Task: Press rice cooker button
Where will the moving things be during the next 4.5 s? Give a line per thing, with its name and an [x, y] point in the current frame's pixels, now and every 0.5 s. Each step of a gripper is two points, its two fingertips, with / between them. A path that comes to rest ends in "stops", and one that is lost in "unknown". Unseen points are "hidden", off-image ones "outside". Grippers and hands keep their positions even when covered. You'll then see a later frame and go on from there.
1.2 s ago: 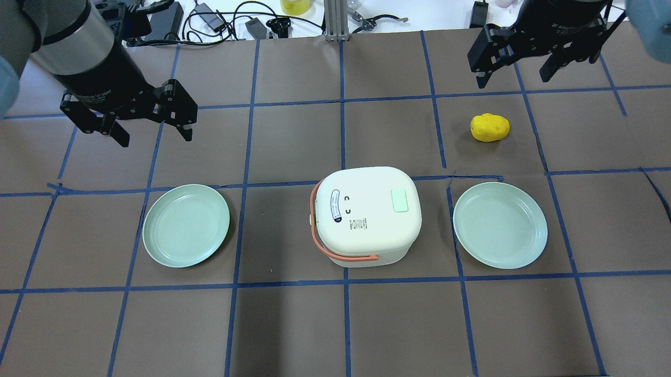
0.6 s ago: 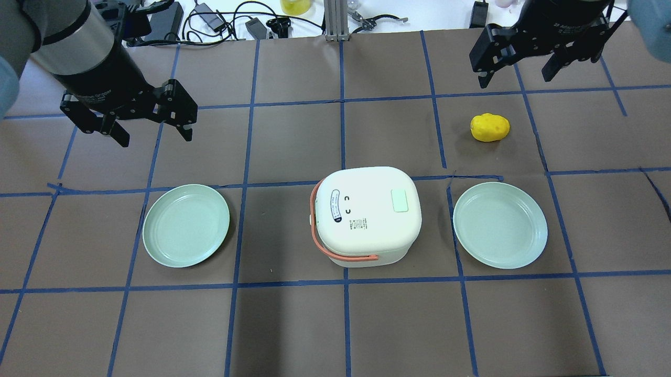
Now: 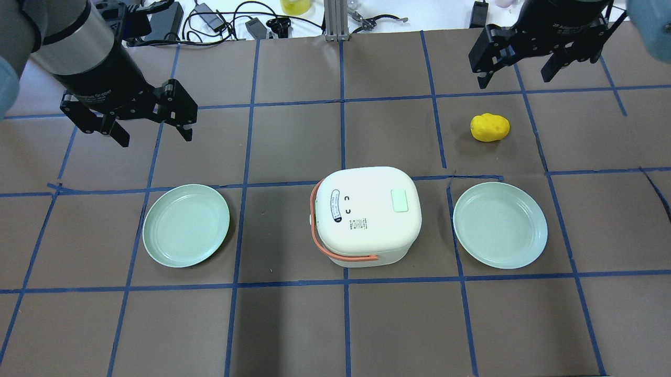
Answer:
white rice cooker lid: [368, 209] [368, 209] [368, 209] [368, 209] [368, 209] [368, 209] [369, 209] [370, 207] [359, 200] [321, 190]
robot's right gripper: [484, 82]/[544, 77] [481, 87]/[540, 81] [429, 138]/[481, 135] [410, 190]/[435, 188] [409, 203]/[409, 203] [403, 194]/[403, 194] [402, 196]/[402, 196] [399, 187]/[409, 187] [406, 131]/[453, 130] [463, 73]/[520, 73]

